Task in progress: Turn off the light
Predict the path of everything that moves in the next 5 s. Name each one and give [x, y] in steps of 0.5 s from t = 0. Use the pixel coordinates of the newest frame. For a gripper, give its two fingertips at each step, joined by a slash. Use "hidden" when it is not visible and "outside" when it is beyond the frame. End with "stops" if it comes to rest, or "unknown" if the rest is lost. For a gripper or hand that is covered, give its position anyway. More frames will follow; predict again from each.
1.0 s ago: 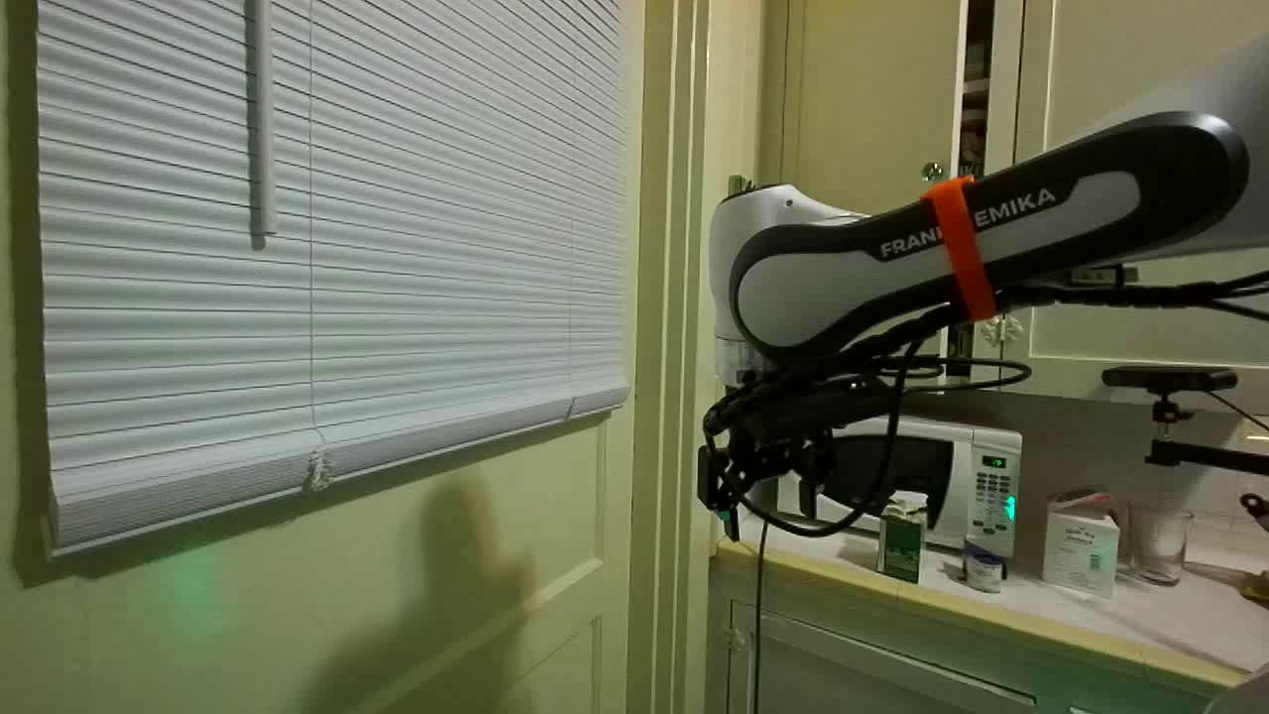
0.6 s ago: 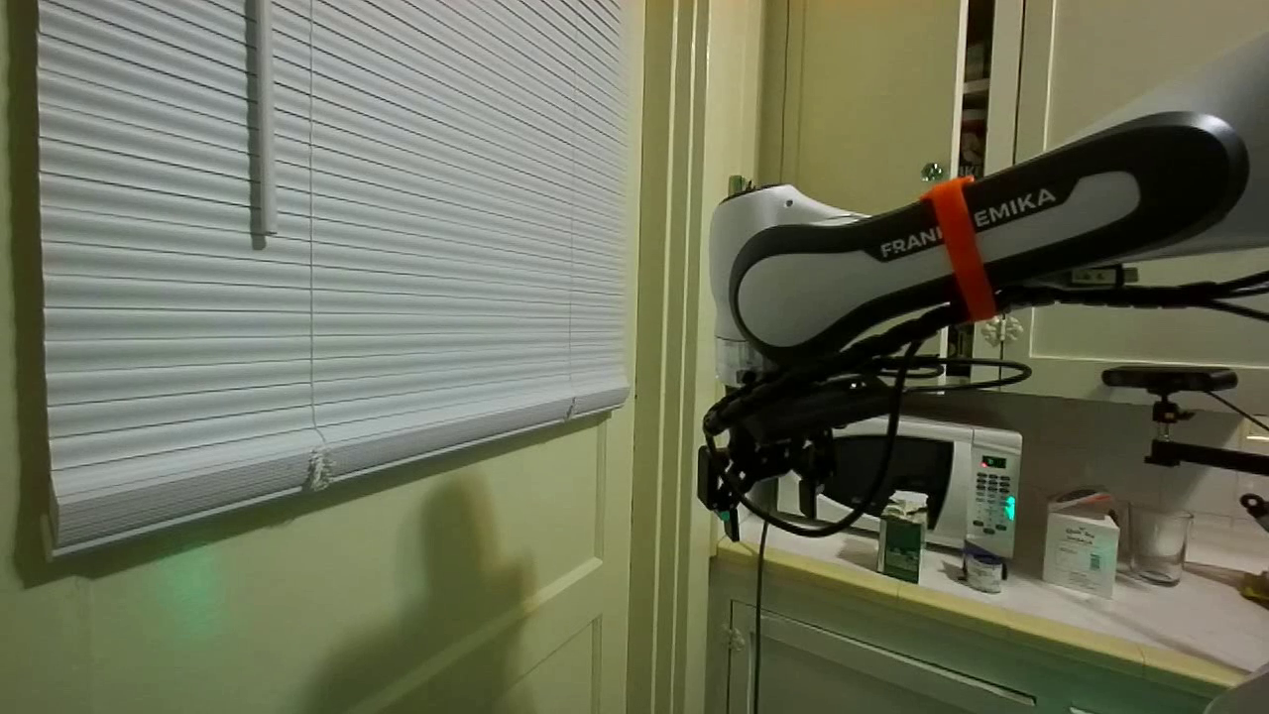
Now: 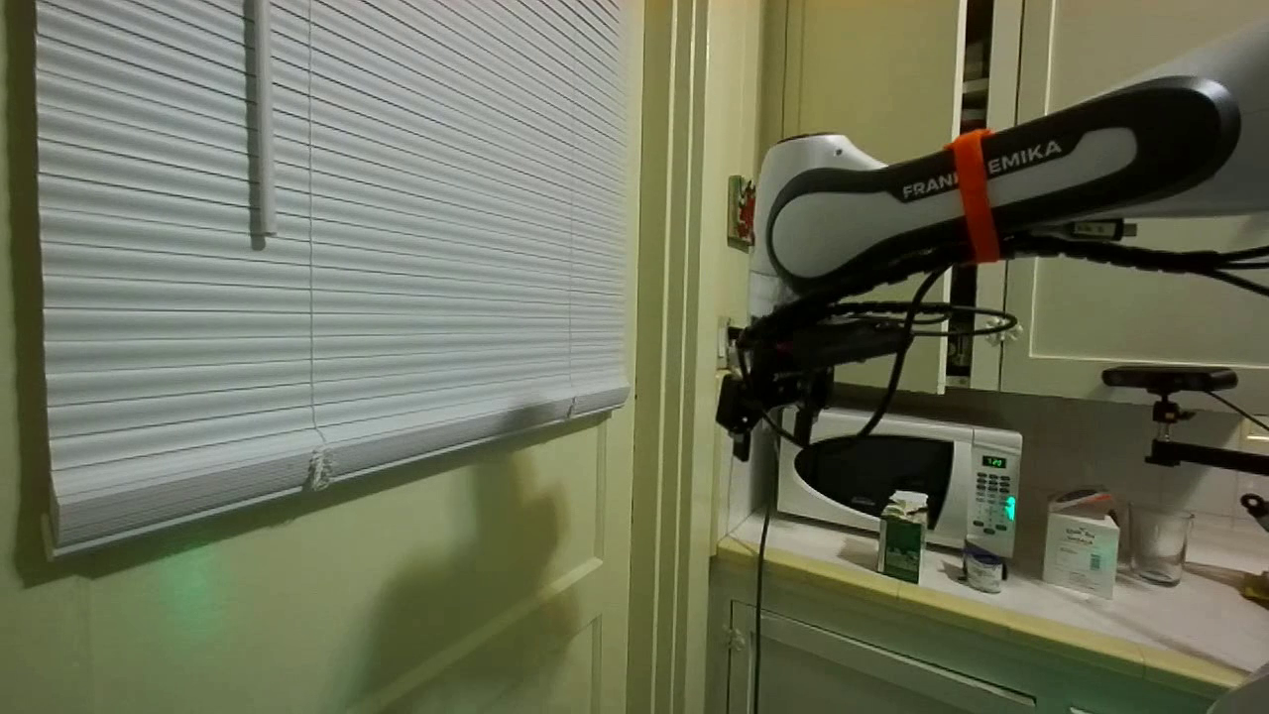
gripper: [799, 439]/[745, 456] [816, 342]/[784, 363] [814, 335]/[784, 356] [810, 313]/[786, 333] [793, 309]/[787, 318] [786, 314]/[786, 314] [785, 313]/[785, 313] [774, 314]/[774, 314] [765, 329]/[765, 329] [746, 339]/[746, 339] [737, 346]/[737, 346]

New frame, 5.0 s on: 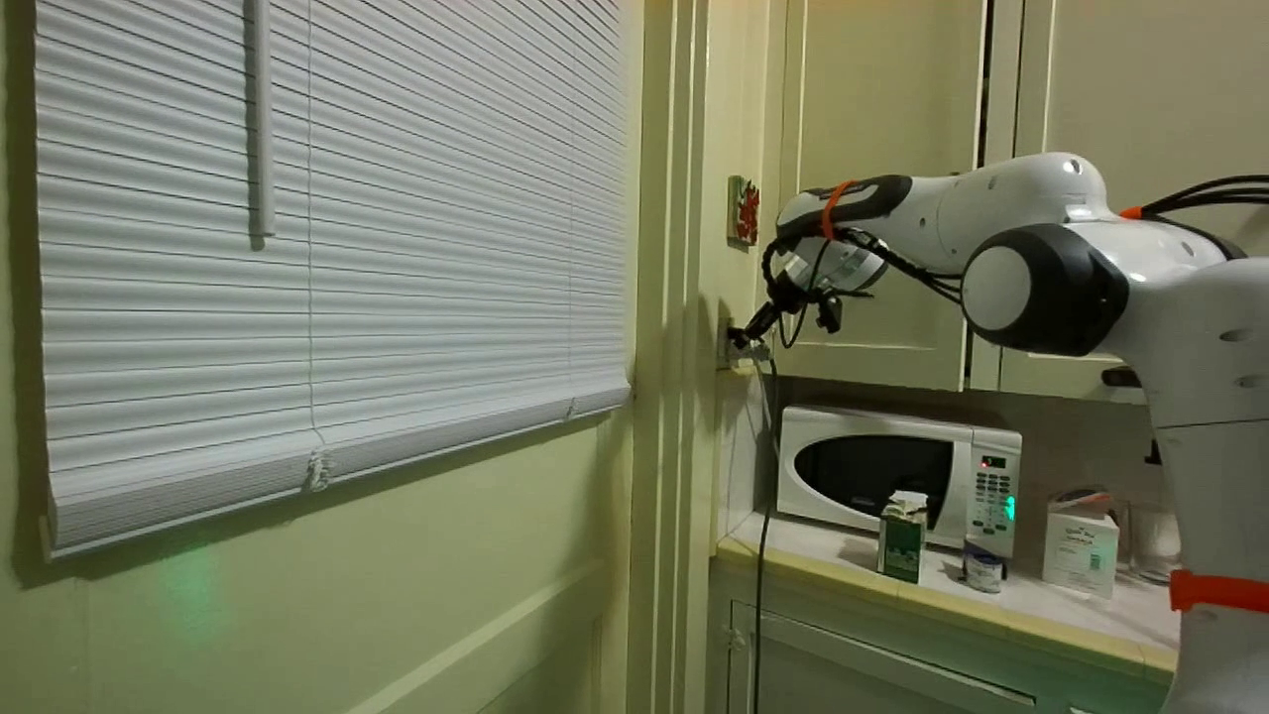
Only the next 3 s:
gripper: [737, 346]/[737, 346] [726, 350]/[726, 350] [724, 353]/[724, 353] [752, 356]/[752, 357] [769, 339]/[763, 345] [803, 337]/[778, 339] [809, 355]/[777, 355]

